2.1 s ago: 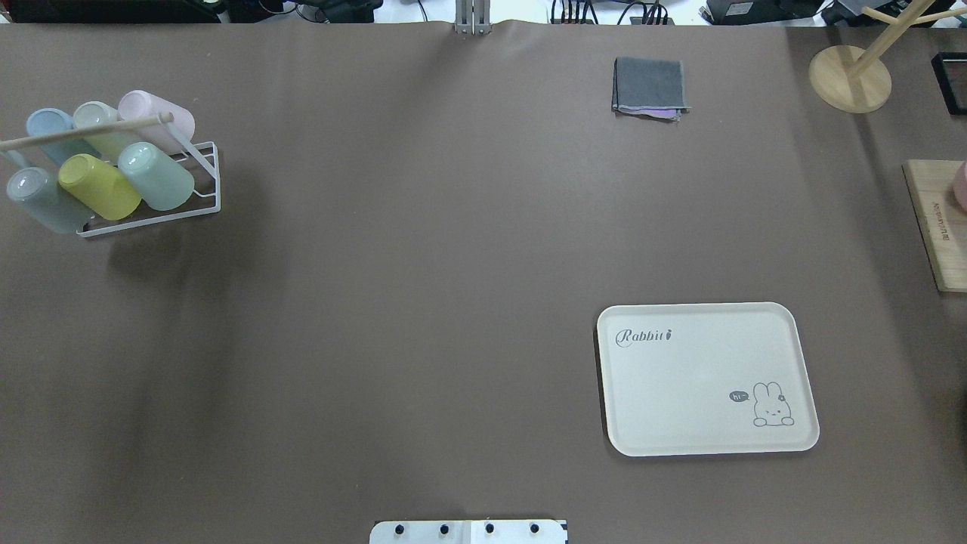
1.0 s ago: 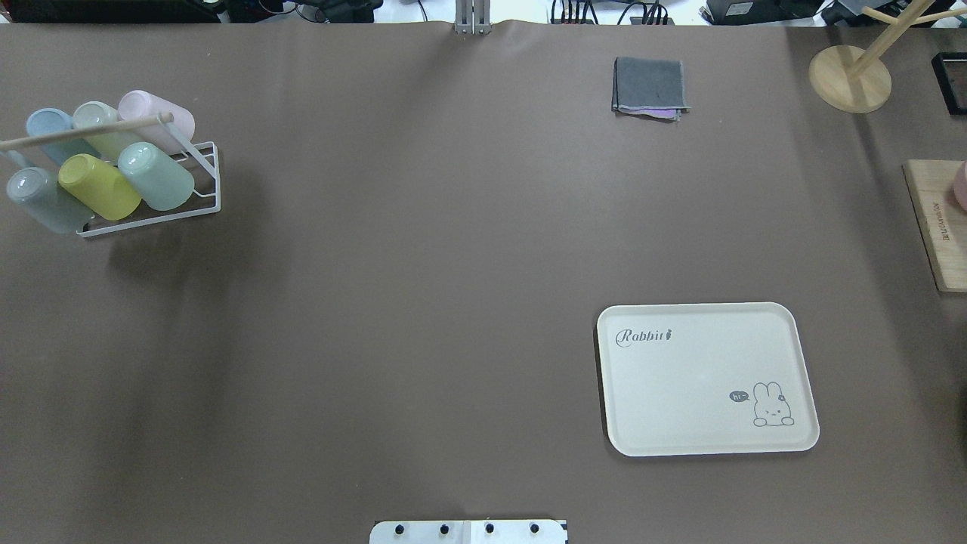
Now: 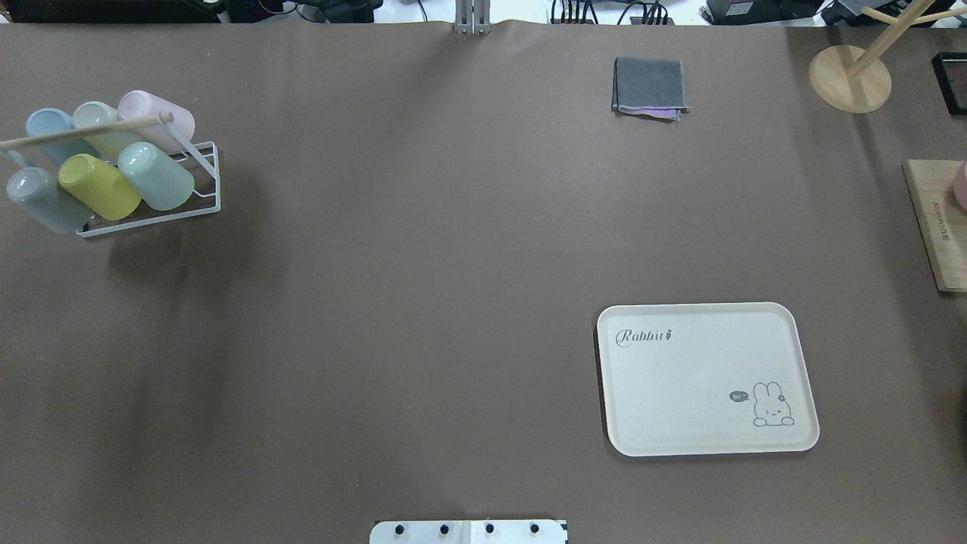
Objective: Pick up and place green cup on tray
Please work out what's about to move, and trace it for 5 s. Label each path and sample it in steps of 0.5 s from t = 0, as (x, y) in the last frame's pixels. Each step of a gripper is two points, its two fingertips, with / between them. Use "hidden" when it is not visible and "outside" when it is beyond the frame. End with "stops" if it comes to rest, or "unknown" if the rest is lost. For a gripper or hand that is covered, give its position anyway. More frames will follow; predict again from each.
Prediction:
white rabbit tray: (707, 379) (707, 379) (707, 379) (707, 379) (705, 380) (702, 381) (698, 382) (694, 382) (689, 381) (674, 372) (621, 335)
robot's left gripper: outside outside outside outside (57, 134)/(110, 182) (134, 122)/(149, 191) (182, 138)/(163, 200) (179, 145)/(134, 185) (178, 160)/(125, 191) (180, 172)/(123, 197) (180, 176)/(121, 197)
robot's right gripper: outside outside (842, 250)/(891, 264) (790, 306)/(840, 316) (761, 331)/(796, 332) (773, 340)/(788, 340) (779, 344)/(791, 344) (775, 342)/(786, 342) (780, 342)/(782, 342) (762, 335)/(764, 335) (707, 299)/(710, 299)

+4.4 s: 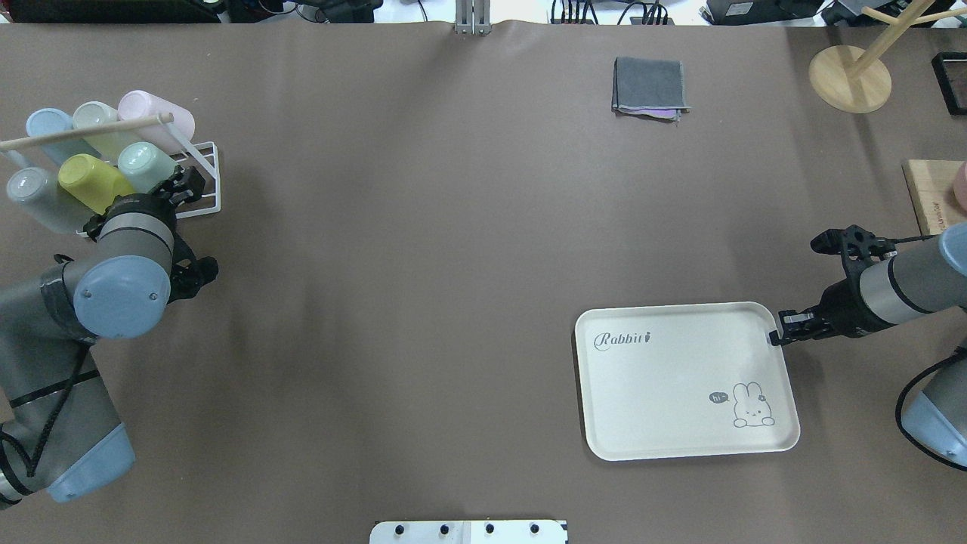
white rabbit tray: (686, 381) (634, 344) (581, 307) (536, 279) (510, 279) (485, 278) stops
green cup: (156, 175) (156, 175) (156, 175) (155, 175) (155, 175) (154, 174) (153, 169) (152, 161) (152, 151) (151, 152) (148, 163)
robot's left gripper: (180, 171)/(125, 197) (179, 175)/(120, 197) (183, 171)/(123, 191) (187, 165)/(127, 185) (191, 163)/(132, 182) (189, 162)/(130, 181) (184, 160)/(135, 175) (179, 150)/(134, 164) (181, 142)/(136, 154) (176, 139)/(129, 150) (180, 156)/(133, 166)
robot's right gripper: (771, 340)/(773, 340) (721, 308)/(723, 309) (665, 269)/(667, 269) (621, 239)/(623, 239) (592, 219)/(593, 219) (567, 226)/(569, 226) (563, 242)/(565, 242) (567, 242)/(569, 242) (568, 236)/(579, 236) (607, 183)/(655, 186) (789, 111)/(843, 110)

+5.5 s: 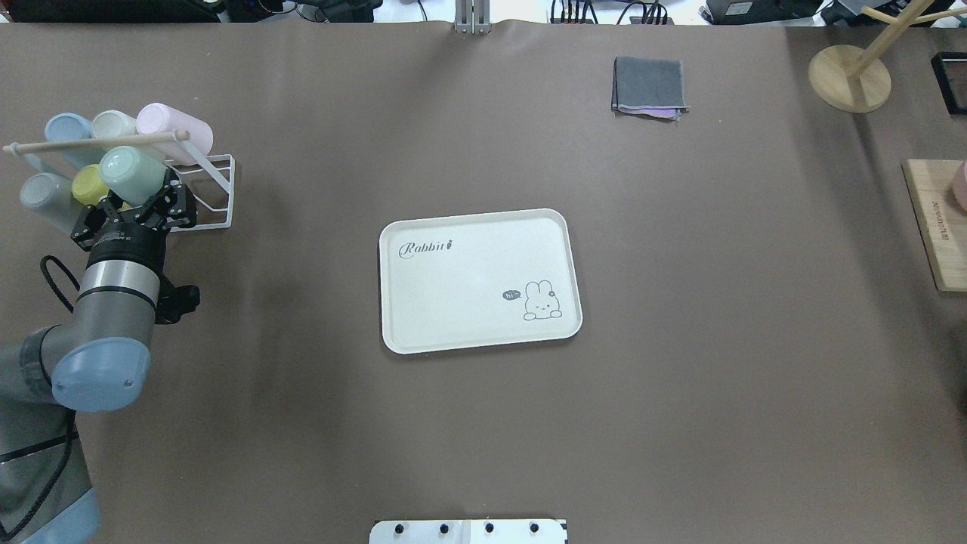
green cup: (138, 177) (118, 175) (112, 160) (166, 153) (243, 170) (344, 203) (398, 222) (440, 237) (479, 251) (479, 260) (488, 260)
robot's left gripper: (172, 173)/(123, 182) (157, 172)/(107, 182) (151, 155)/(101, 165) (190, 136)/(152, 153) (261, 141)/(254, 179) (341, 180)/(354, 224) (426, 193)/(446, 234) (457, 210)/(478, 249) (475, 234)/(495, 271) (475, 246)/(494, 281) (486, 246)/(506, 280)

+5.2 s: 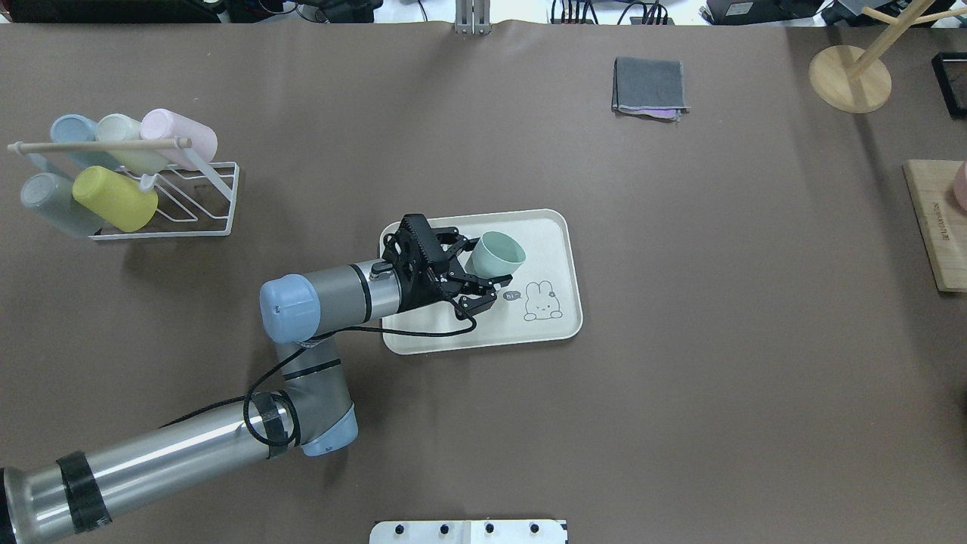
robot's left gripper: (490, 244)/(510, 278) (487, 242)/(507, 276) (485, 242)/(505, 276) (486, 241)/(506, 274) (488, 234)/(509, 268) (481, 229)/(508, 274) (491, 222)/(520, 269) (497, 140)/(535, 189) (426, 37)/(479, 87) outside outside

